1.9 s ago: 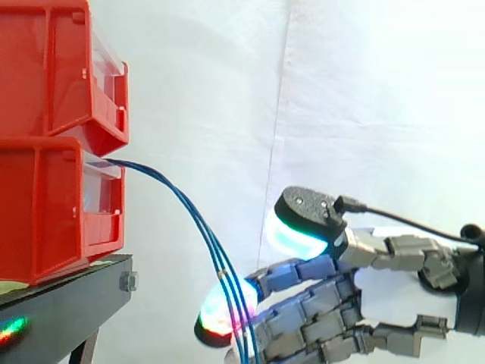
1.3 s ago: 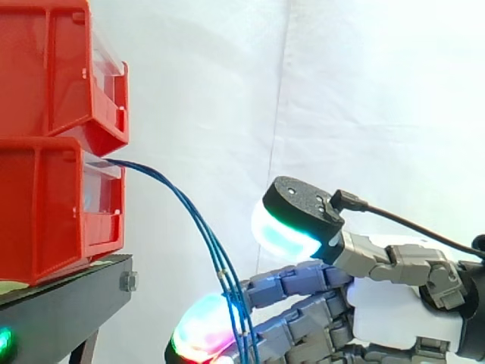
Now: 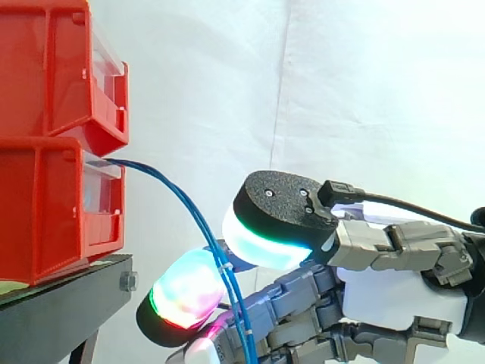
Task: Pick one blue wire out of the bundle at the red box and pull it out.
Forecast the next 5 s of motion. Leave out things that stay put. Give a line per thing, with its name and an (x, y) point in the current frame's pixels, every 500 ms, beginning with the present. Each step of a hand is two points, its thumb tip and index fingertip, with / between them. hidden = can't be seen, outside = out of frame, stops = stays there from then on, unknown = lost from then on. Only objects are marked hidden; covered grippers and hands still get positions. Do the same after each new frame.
single blue wire: (208, 230) (210, 230) (210, 231) (210, 231) (211, 232) (211, 232) (219, 231) (238, 231) (248, 229) (249, 222) (258, 227)
bundle of blue wires: (206, 233) (208, 233) (204, 233) (202, 233) (202, 233) (202, 234) (208, 233) (228, 232) (243, 230) (249, 227) (255, 229)
five-fingered robot hand: (233, 227)/(174, 301) (236, 229)/(184, 304) (239, 249)/(191, 319) (236, 258)/(191, 321) (232, 265)/(191, 319) (227, 261)/(187, 311) (226, 241)/(187, 291) (244, 232)/(210, 285) (263, 220)/(233, 293) (261, 217)/(242, 287) (277, 224)/(250, 293)

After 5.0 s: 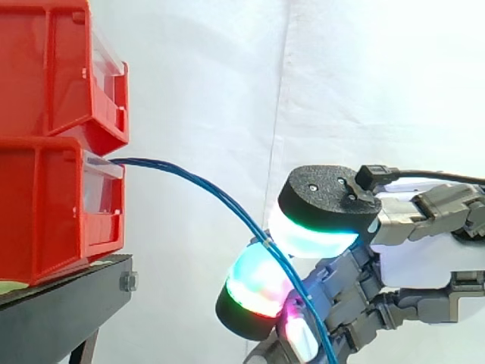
single blue wire: (258, 227) (259, 226) (262, 226) (265, 227) (270, 225) (294, 214) (291, 211) (279, 207) (275, 208) (272, 210) (283, 206)
bundle of blue wires: (255, 229) (258, 229) (255, 230) (248, 229) (217, 231) (206, 233) (204, 234) (202, 234) stops
five-fingered robot hand: (277, 224)/(250, 293) (265, 205)/(259, 294) (278, 235)/(258, 287) (271, 191)/(263, 287) (288, 225)/(268, 279) (296, 198)/(287, 253) (292, 205)/(289, 251) (279, 220)/(274, 251) (273, 225)/(268, 251) (275, 230)/(270, 255) (287, 213)/(284, 247)

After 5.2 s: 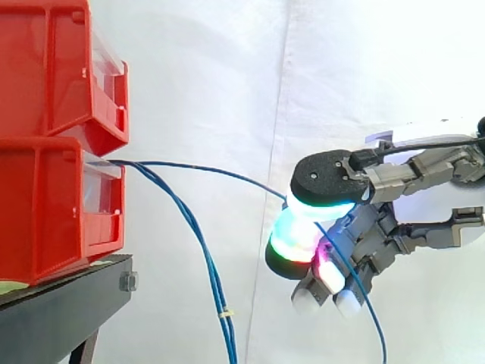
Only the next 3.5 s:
single blue wire: (291, 203) (300, 207) (315, 183) (319, 173) (319, 166) (320, 161) stops
five-fingered robot hand: (294, 201)/(292, 240) (299, 198)/(299, 242) (321, 175)/(323, 217) (327, 166)/(329, 207) (329, 161)/(331, 202) (330, 157)/(332, 199) stops

